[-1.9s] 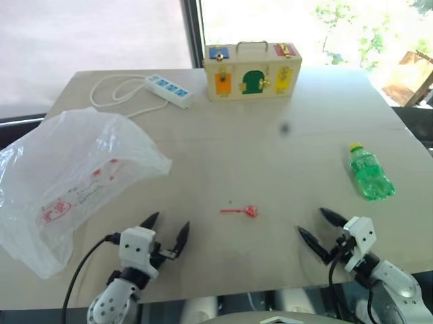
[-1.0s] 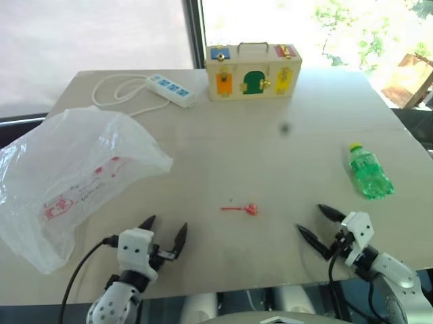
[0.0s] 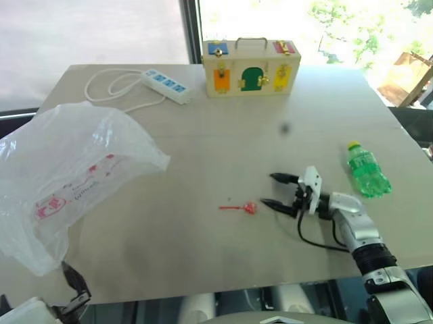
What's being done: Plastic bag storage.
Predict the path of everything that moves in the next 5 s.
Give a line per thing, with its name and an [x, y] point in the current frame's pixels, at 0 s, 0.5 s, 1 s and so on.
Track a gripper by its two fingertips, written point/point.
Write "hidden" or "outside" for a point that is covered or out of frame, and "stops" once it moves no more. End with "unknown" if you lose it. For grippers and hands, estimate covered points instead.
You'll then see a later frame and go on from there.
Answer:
white plastic bag: [68, 173] [69, 172] [69, 172] [69, 171] [70, 165] [71, 156] [73, 146] [79, 132] [84, 122] [80, 58] [163, 41]
red lollipop: [240, 208] [242, 207] [242, 207] [242, 207] [243, 207] [245, 206] [247, 205] [244, 203] [242, 198] [242, 190] [257, 170]
green soda bottle: [367, 171] [370, 171] [370, 171] [370, 171] [371, 172] [373, 173] [376, 175] [376, 174] [377, 175] [383, 178] [377, 172]
left gripper: [3, 294]/[63, 261] [0, 314]/[27, 277] [0, 279]/[46, 251] [3, 259]/[57, 235] [22, 233]/[65, 216] [36, 206]/[61, 196] [49, 179]/[58, 176] [84, 133]/[88, 131] [99, 105]/[104, 103] outside [203, 79]/[207, 78]
right gripper: [260, 200]/[270, 175] [268, 215]/[266, 182] [266, 224]/[262, 188] [262, 229]/[258, 192] [259, 229]/[256, 192] [257, 224]/[255, 189] [254, 220]/[254, 186] [251, 214]/[252, 187] [247, 206]/[250, 191] [247, 198]/[251, 188] [261, 178]/[266, 170]

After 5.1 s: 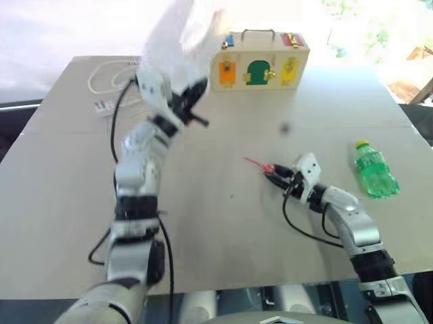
white plastic bag: [184, 42] [206, 78] [206, 93] [206, 108] [206, 119] [207, 120] [207, 120] [208, 120] [207, 120] [208, 120] [204, 120]
red lollipop: [261, 165] [258, 118] [244, 125] [229, 132] [206, 135] hidden hidden hidden hidden hidden hidden
green soda bottle: [375, 171] [377, 171] [376, 171] [376, 170] [375, 170] [375, 170] [375, 170] [368, 169] [332, 161] [282, 150] [221, 136]
left gripper: [203, 79]/[207, 78] [212, 140]/[215, 140] [217, 150]/[220, 150] [221, 160]/[224, 160] [224, 169]/[227, 169] [225, 167]/[228, 167] [226, 166]/[229, 166] [226, 165]/[229, 165] [224, 164]/[227, 164] [221, 163]/[224, 163] [221, 163]/[224, 163]
right gripper: [264, 173]/[269, 165] [260, 128]/[268, 122] [245, 133]/[252, 126] [230, 139]/[237, 131] [207, 141]/[215, 131] [266, 153]/[281, 144] [324, 165]/[347, 157] [354, 177]/[381, 169] [322, 175]/[346, 164] [277, 168]/[297, 152] [225, 146]/[242, 131]

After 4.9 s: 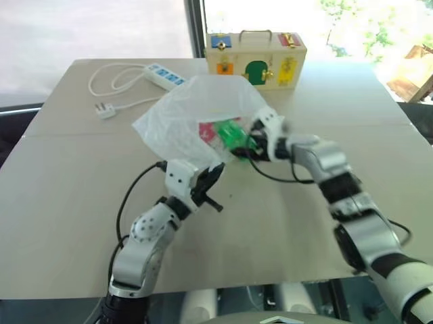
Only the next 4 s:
white plastic bag: [204, 120] [207, 120] [204, 121] [201, 122] [199, 122] [198, 104] [225, 67] [234, 73] [213, 89]
green soda bottle: [231, 136] [181, 134] [174, 136] [167, 137] [167, 137] [172, 126] hidden hidden hidden
left gripper: [222, 163]/[225, 163] [218, 163]/[221, 163] [216, 162]/[218, 162] [213, 162]/[215, 162] [210, 163]/[212, 163] [159, 77]/[164, 77] [123, 0]/[129, 0] [140, 0]/[145, 0] [107, 113]/[131, 116]
right gripper: [230, 151]/[246, 135] [207, 127]/[225, 117] [233, 130]/[248, 117] [255, 128]/[266, 116] [259, 123]/[264, 118] [267, 72]/[271, 70] [321, 0]/[325, 0] [327, 0]/[332, 0] [318, 119]/[321, 113]

